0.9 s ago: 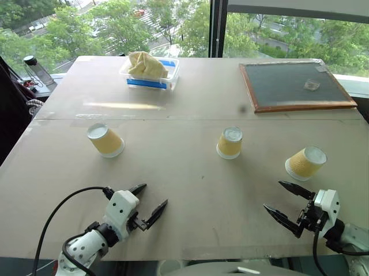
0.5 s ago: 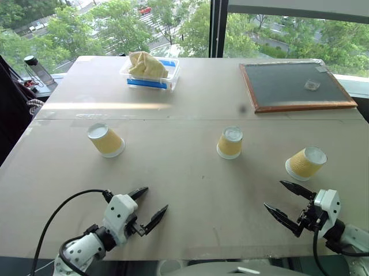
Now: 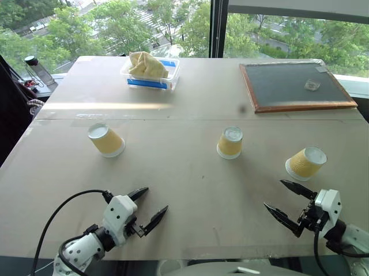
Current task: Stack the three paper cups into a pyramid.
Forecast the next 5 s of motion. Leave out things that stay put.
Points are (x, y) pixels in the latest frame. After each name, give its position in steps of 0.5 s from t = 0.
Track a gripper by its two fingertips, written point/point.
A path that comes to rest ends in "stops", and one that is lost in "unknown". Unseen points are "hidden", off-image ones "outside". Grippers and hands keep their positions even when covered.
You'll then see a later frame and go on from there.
yellow paper cup: (230, 143) (230, 143) (213, 140) (190, 137) (184, 141) stops
yellow paper cup: (306, 163) (306, 163) (304, 162) (302, 161) (306, 163) (307, 163) (307, 163) (305, 162) (299, 161) (253, 151) (208, 140)
yellow paper cup: (106, 140) (106, 140) (102, 142) (99, 143) (104, 140) stops
left gripper: (149, 187)/(168, 205) (158, 166)/(170, 192) (148, 157)/(162, 181) (132, 151)/(148, 173) (145, 143)/(162, 168) (183, 138)/(192, 170) (196, 136)/(201, 168) (198, 135)/(203, 167) (196, 133)/(202, 165) (169, 143)/(182, 167) (144, 152)/(164, 170)
right gripper: (280, 181)/(264, 202) (249, 130)/(231, 148) (224, 127)/(209, 141) (194, 125)/(180, 137) (215, 132)/(201, 152) (291, 125)/(266, 145) (317, 141)/(290, 152) (327, 147)/(298, 155) (313, 145)/(293, 152) (261, 135)/(246, 144) (210, 124)/(198, 137)

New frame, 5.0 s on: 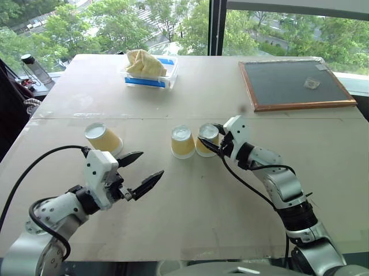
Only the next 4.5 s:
yellow paper cup: (105, 140) (105, 140) (105, 140) (105, 140) (105, 140) (125, 131) (157, 116) (189, 102) (195, 113) (196, 118)
left gripper: (144, 152)/(164, 170) (123, 148)/(148, 160) (103, 144)/(133, 149) (87, 140)/(120, 139) (82, 135)/(114, 135) (106, 120)/(134, 124) (144, 101)/(166, 110) (181, 82)/(197, 96) (192, 91)/(204, 108) (194, 97)/(205, 114)
right gripper: (210, 124)/(198, 137) (225, 129)/(214, 148) (240, 134)/(230, 159) (253, 137)/(244, 167) (252, 127)/(243, 161) (257, 127)/(247, 160) (270, 131)/(258, 162) (283, 135)/(268, 164) stops

